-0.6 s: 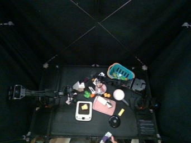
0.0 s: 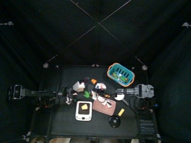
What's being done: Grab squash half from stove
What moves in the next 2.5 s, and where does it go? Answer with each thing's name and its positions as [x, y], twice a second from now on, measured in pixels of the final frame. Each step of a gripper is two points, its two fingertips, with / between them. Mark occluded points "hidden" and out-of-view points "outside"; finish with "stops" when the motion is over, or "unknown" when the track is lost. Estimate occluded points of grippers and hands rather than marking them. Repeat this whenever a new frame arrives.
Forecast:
right gripper: [89, 96]/[91, 90] [86, 110]/[86, 104] [85, 110]/[85, 104] [85, 110]/[84, 104] stops

